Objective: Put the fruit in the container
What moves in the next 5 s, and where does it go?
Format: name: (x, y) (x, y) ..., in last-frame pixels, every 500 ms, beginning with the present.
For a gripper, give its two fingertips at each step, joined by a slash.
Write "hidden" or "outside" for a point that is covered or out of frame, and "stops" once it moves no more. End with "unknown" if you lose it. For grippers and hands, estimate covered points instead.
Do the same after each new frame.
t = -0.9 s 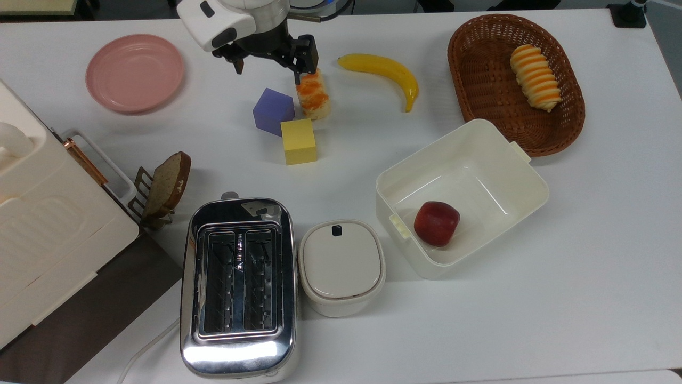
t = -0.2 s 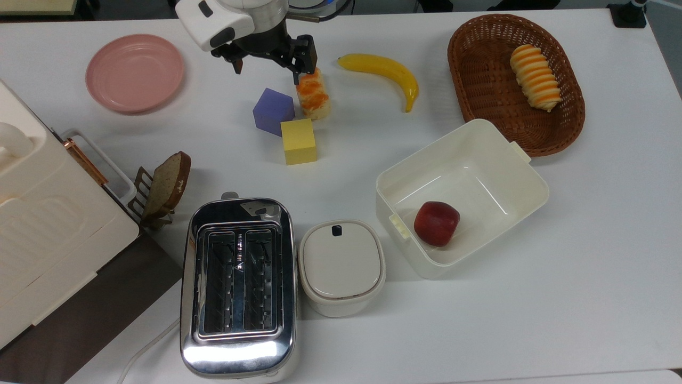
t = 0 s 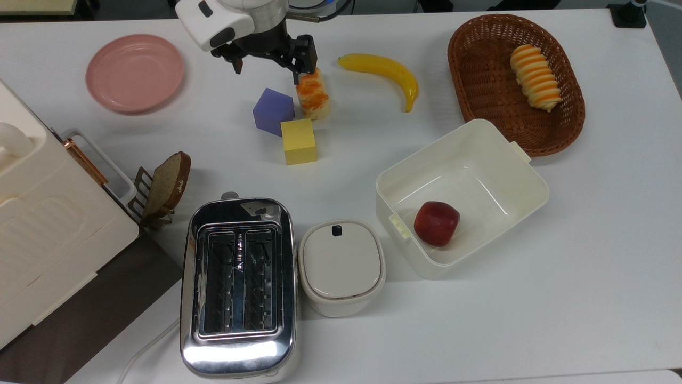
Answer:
yellow banana: (386, 71) (386, 71) (386, 71) (386, 71) (386, 71) (386, 71) (386, 71) (386, 71) (386, 71) (405, 79) (436, 134)
gripper: (241, 69)/(295, 79) (244, 70)/(298, 80) (260, 74)/(312, 80) (265, 75)/(317, 80) (300, 72)/(345, 56) (359, 38)/(392, 10) (363, 59)/(389, 32) (369, 82)/(391, 57) (384, 74)/(393, 66) (398, 79)/(413, 73) (443, 141)/(463, 143)

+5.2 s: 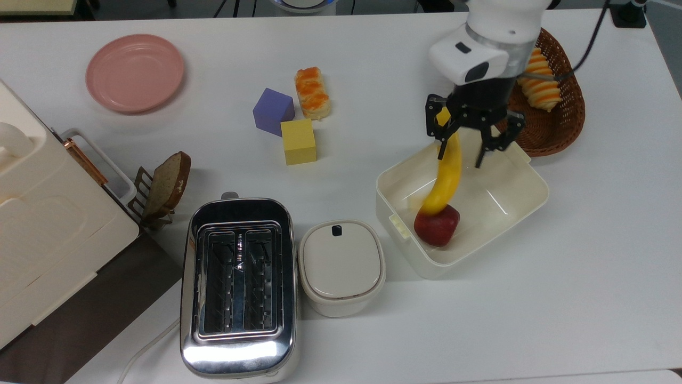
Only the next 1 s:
yellow banana: (447, 165) (444, 194) (443, 199)
gripper: (444, 156)/(476, 163) (427, 154)/(481, 170) (332, 90)/(385, 109)

